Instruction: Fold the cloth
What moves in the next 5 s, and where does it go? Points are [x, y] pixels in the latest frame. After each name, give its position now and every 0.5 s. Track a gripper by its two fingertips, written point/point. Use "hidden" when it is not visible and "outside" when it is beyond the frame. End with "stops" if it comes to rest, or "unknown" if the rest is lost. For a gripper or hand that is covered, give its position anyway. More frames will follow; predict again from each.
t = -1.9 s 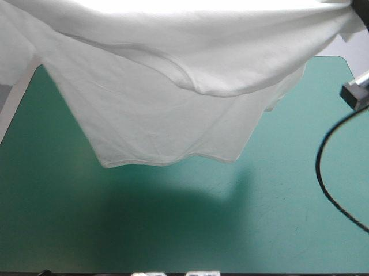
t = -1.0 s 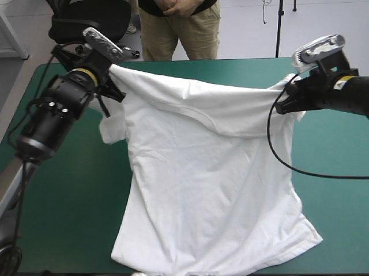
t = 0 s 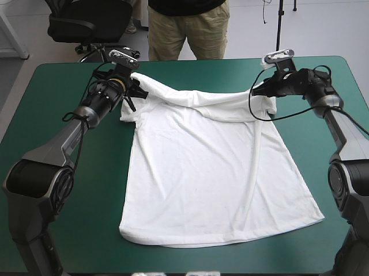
white t-shirt: [206, 168] [206, 168] [206, 168] [206, 168] [206, 168] [206, 168] [206, 168] [206, 168] [205, 164] [202, 159] [195, 131]
left gripper: [134, 81]/[130, 88] [124, 92]/[118, 105] [118, 165]/[112, 184] [117, 209]/[110, 228] [126, 217]/[118, 235] [129, 221]/[125, 231] [127, 225]/[126, 228] [127, 225]/[126, 228] [122, 215]/[121, 218] [114, 198]/[113, 201] [91, 131]/[90, 134]
right gripper: [261, 85]/[264, 93] [273, 78]/[278, 95] [281, 114]/[287, 132] [283, 131]/[290, 149] [283, 131]/[290, 150] [296, 146]/[303, 165] [302, 175]/[308, 195] [301, 194]/[304, 205] [299, 193]/[301, 199] [296, 185]/[297, 189] [302, 126]/[303, 129]

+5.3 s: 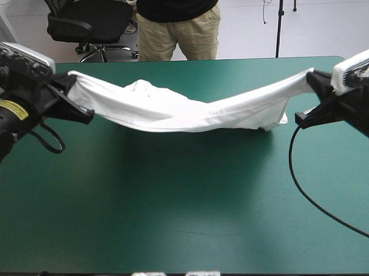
white t-shirt: [190, 109] [182, 115] [190, 106] [192, 82] [182, 55] [189, 101] [189, 129] [187, 157] [185, 167] [184, 171] [184, 171]
left gripper: [73, 78]/[73, 81] outside [104, 1]/[105, 3] [102, 2]/[103, 5] [98, 5]/[99, 7] [113, 109]/[113, 112] [96, 155]/[95, 158] [85, 204]/[84, 207] [85, 221]/[84, 224] [91, 218]/[83, 234] [92, 151]/[87, 167]
right gripper: [308, 76]/[310, 79] outside outside outside [290, 3]/[291, 6] [273, 95]/[273, 98] [291, 161]/[292, 164] [297, 201]/[298, 204] [292, 220]/[293, 223] [290, 217]/[296, 233] [287, 175]/[294, 195]

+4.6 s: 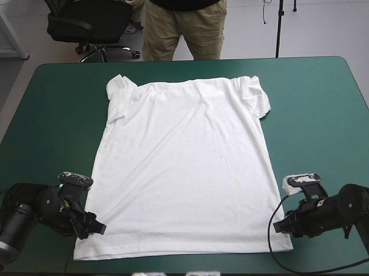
white t-shirt: [184, 171] [184, 171] [184, 171] [184, 171] [184, 171] [184, 171] [184, 170] [185, 164] [186, 128] [183, 112] [180, 95]
left gripper: [93, 216]/[82, 235] [92, 132]/[88, 147] [103, 125]/[101, 140] [106, 130]/[103, 141] [107, 136]/[105, 139] [107, 136]/[105, 139] [107, 135]/[106, 138] [106, 121]/[105, 124] [91, 68]/[91, 71] [78, 42]/[78, 45] [65, 16]/[65, 19]
right gripper: [289, 214]/[297, 235] [286, 163]/[293, 184] [283, 153]/[289, 172] [279, 140]/[284, 158] [267, 122]/[273, 138] [254, 122]/[257, 133] [259, 127]/[261, 130] [261, 111]/[262, 114] [280, 75]/[280, 78] [287, 56]/[287, 59] [294, 37]/[294, 40]

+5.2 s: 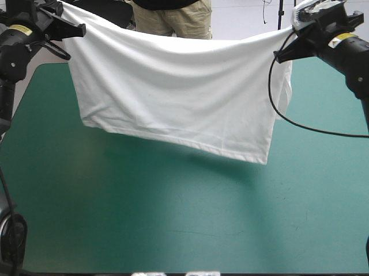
white t-shirt: [179, 89] [183, 92] [188, 95] [189, 126] [188, 147] [188, 150] stops
left gripper: [61, 8]/[61, 11] [81, 52]/[81, 55] [101, 96]/[101, 99] [98, 147]/[97, 150] [97, 183]/[96, 186] [101, 177]/[94, 191] [99, 142]/[93, 159] [97, 125]/[93, 142] [97, 125]/[93, 142] [97, 125]/[92, 142] [96, 127]/[91, 145]
right gripper: [296, 31]/[296, 34] [286, 64]/[286, 67] [275, 98]/[276, 100] [280, 147]/[281, 150] [282, 180]/[283, 183] [281, 172]/[287, 186] [286, 135]/[292, 153] [281, 121]/[286, 137] [277, 128]/[279, 136] [277, 124]/[279, 127] [257, 127]/[259, 130]

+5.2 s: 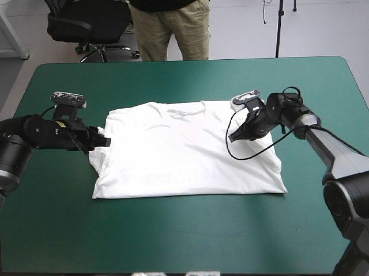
left gripper: [96, 129]/[91, 147] [83, 126]/[81, 143] [88, 125]/[87, 140] [97, 131]/[97, 139] [107, 136]/[107, 139] [125, 134]/[124, 138] [135, 125]/[131, 137] [116, 117]/[111, 131] [101, 160]/[96, 177] [106, 181]/[103, 198] [105, 186]/[103, 196]
right gripper: [244, 133]/[246, 136] [248, 120]/[254, 130] [249, 116]/[257, 129] [249, 117]/[257, 130] [249, 118]/[257, 131] [249, 120]/[258, 133] [251, 123]/[260, 137] [264, 137]/[273, 153] [274, 168]/[281, 186] [272, 175]/[279, 194] [275, 176]/[281, 194]

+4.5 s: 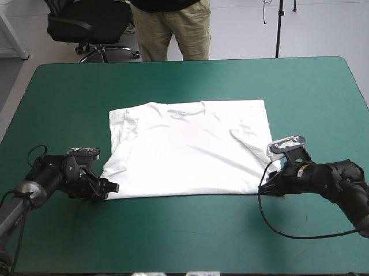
white t-shirt: [190, 151] [191, 151] [191, 151] [191, 155] [192, 159] [193, 142] [194, 137] stops
left gripper: [106, 181]/[103, 198] [105, 186]/[103, 196] [104, 191]/[103, 194] [101, 193]/[99, 195] [97, 194]/[96, 197] [103, 140]/[103, 143] [115, 122]/[114, 124] [116, 116]/[115, 119] [121, 99]/[117, 113] [163, 109]/[157, 123] [188, 137]/[186, 140]
right gripper: [272, 175]/[278, 194] [275, 176]/[281, 194] [278, 176]/[284, 193] [282, 183]/[285, 193] [286, 190]/[287, 193] [281, 138]/[282, 141] [273, 115]/[274, 118] [270, 111]/[271, 114] [277, 98]/[281, 114] [299, 92]/[303, 110] [296, 104]/[300, 121]

